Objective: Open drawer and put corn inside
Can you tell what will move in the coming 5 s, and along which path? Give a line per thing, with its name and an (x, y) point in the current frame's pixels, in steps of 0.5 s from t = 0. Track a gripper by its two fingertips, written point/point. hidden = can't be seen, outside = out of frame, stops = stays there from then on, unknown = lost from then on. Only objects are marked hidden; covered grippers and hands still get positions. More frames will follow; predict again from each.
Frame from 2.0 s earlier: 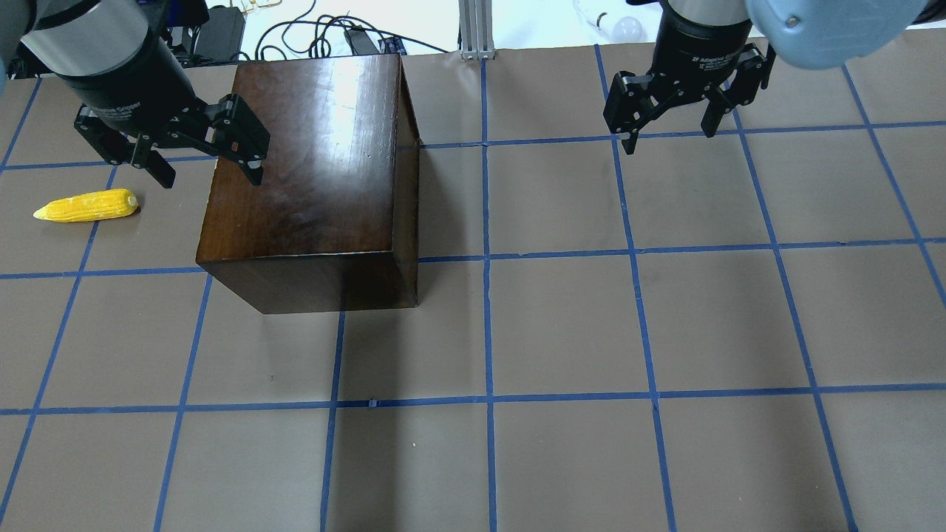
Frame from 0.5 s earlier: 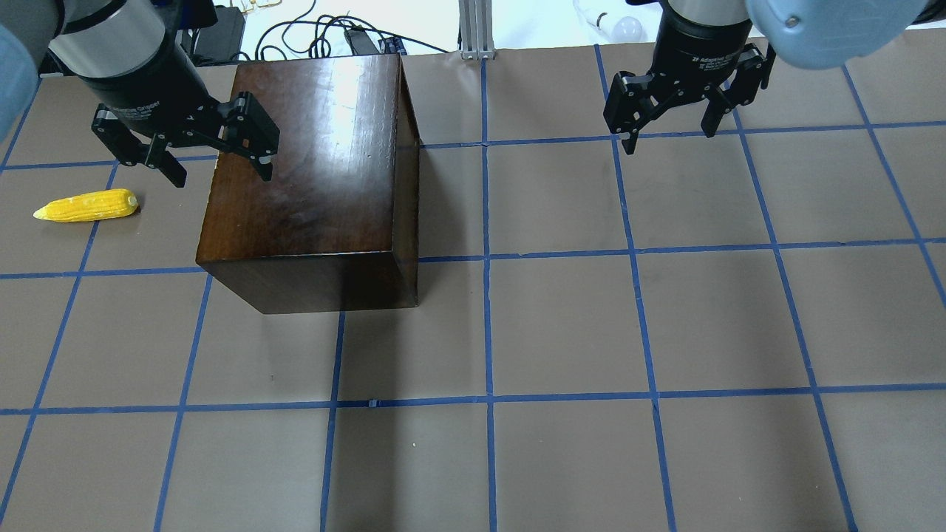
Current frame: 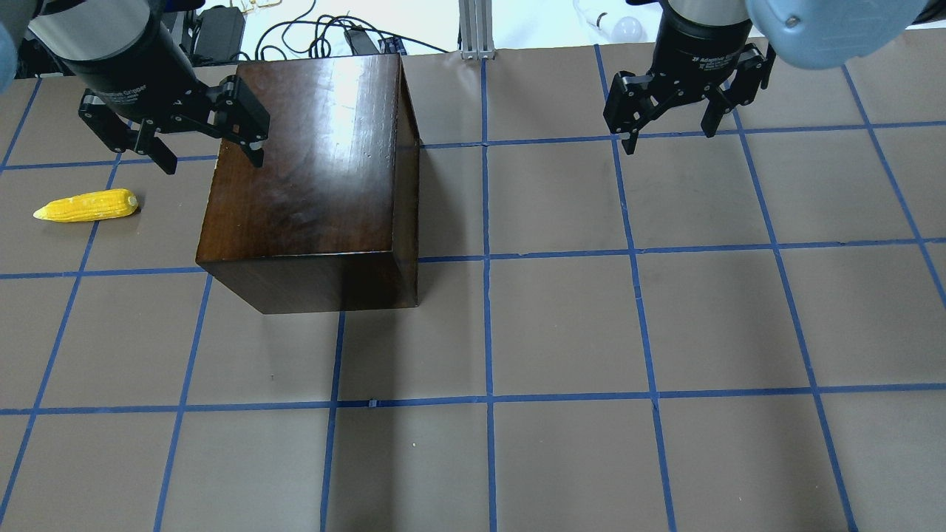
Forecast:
robot's left gripper: (175, 170)/(261, 165) (158, 144)/(239, 141) (121, 151)/(186, 141) (131, 170)/(183, 164) (154, 181)/(201, 177) (175, 185)/(219, 177) (179, 190)/(223, 178) (183, 191)/(227, 179) stops

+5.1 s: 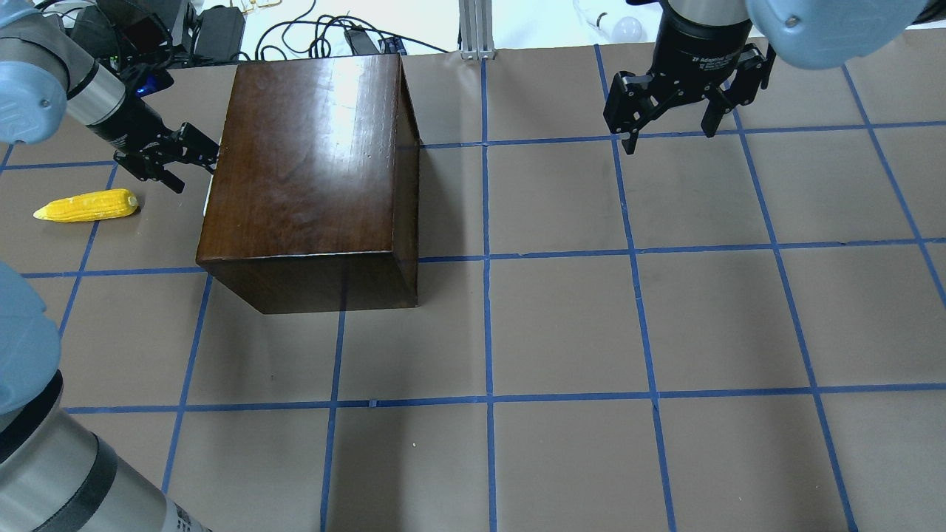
wooden drawer with dark front: (278, 180) (272, 181) (260, 182) (241, 183) (227, 184) (218, 185) stops
robot's left gripper: (189, 194)/(231, 184) (183, 191)/(226, 181) (167, 191)/(209, 181) (146, 195)/(188, 184) (129, 197)/(170, 186) (119, 197)/(161, 187) (112, 195)/(154, 184) (74, 180)/(118, 182) (63, 175)/(99, 195) (60, 169)/(91, 198) (55, 165)/(76, 202)

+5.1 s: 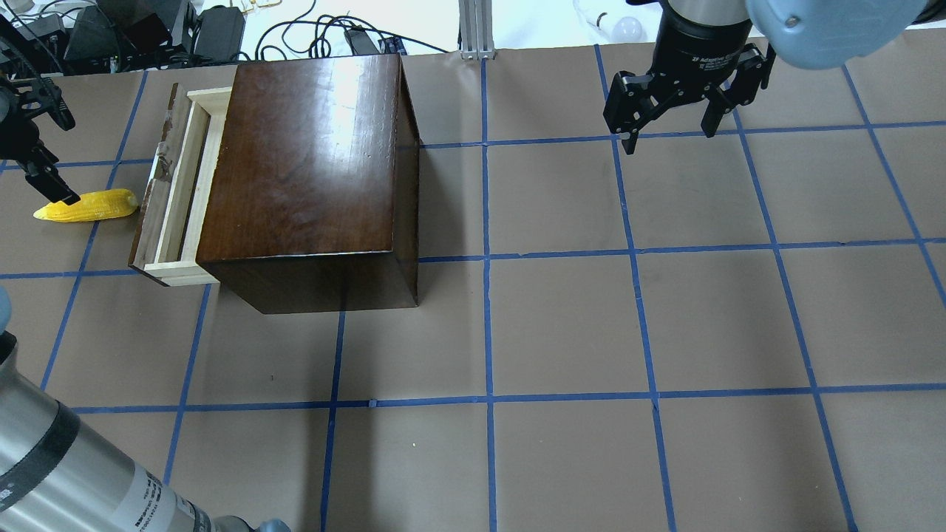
yellow corn cob: (87, 205) (87, 205) (87, 205) (87, 205) (87, 205) (86, 204) (81, 200) (59, 178) (43, 154) (54, 134) (94, 116)
robot's left gripper: (56, 165)/(74, 202) (70, 168)/(69, 211) (82, 177)/(69, 221) (100, 187)/(87, 229) (104, 189)/(90, 231) (106, 192)/(94, 232) (101, 199)/(95, 218) (66, 181)/(64, 194) (49, 150)/(53, 162) (64, 126)/(74, 135) (94, 107)/(109, 111)

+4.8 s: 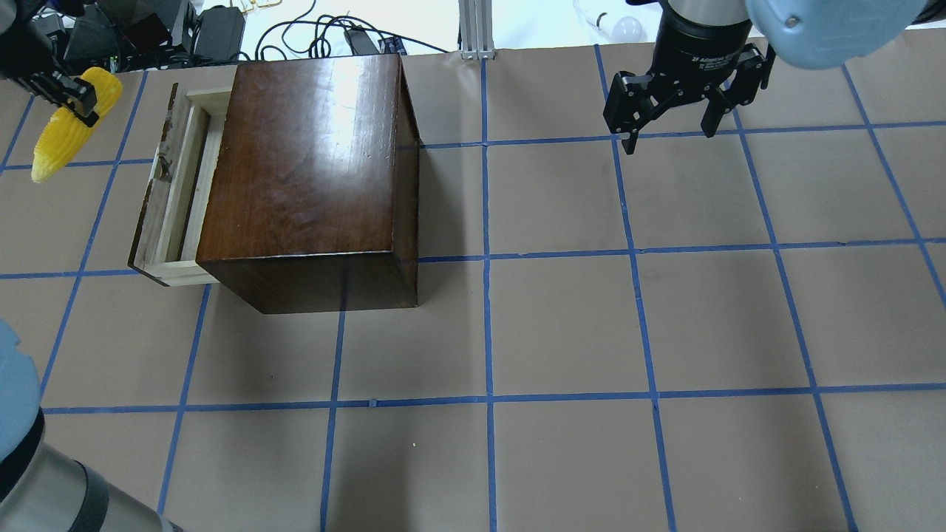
yellow corn cob: (74, 123) (121, 108) (143, 119) (163, 133) (183, 146) (181, 151) (211, 168) (201, 172) stops
robot's left gripper: (79, 116)/(93, 122) (135, 99)/(152, 100) (184, 112)/(200, 110) (192, 138)/(206, 138) (191, 145)/(205, 145) (172, 146)/(204, 145) (148, 133)/(196, 130) (144, 106)/(199, 105) (198, 111)/(270, 110) (206, 192)/(285, 188) (209, 203)/(288, 199)

